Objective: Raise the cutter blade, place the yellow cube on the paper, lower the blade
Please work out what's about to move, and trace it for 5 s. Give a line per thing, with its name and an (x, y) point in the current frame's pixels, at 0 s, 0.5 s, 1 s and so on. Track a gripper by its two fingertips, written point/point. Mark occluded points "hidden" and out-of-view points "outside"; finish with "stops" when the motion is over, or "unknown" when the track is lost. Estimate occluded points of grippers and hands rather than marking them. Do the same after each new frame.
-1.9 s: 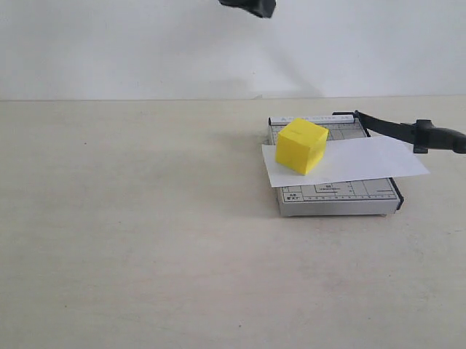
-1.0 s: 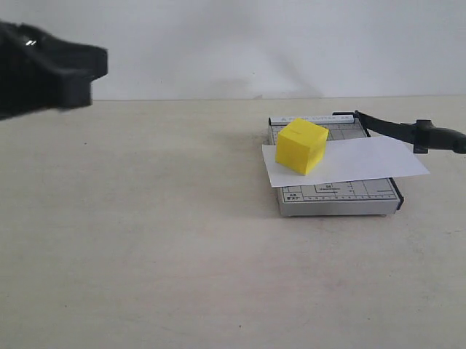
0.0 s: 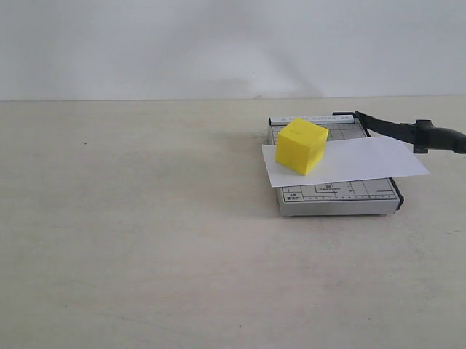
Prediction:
robot's right gripper: outside outside outside outside outside outside outside outside outside outside (465, 110)/outside

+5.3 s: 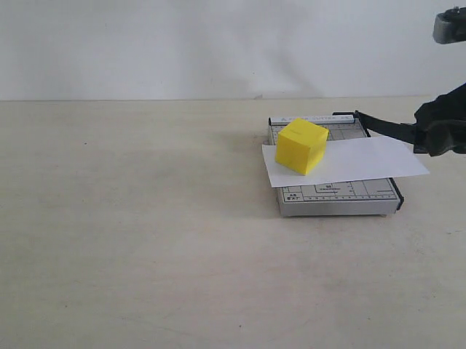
black cutter blade arm with handle: (417, 135) (417, 135) (409, 164) (406, 179) (405, 182) (405, 184) stops
robot's right gripper: (448, 132)/outside (459, 135)/outside (445, 191)/(464, 190) (441, 215)/(459, 215) (442, 219)/(459, 218) (438, 231)/(455, 231) (426, 246)/outside (445, 162)/outside outside outside outside

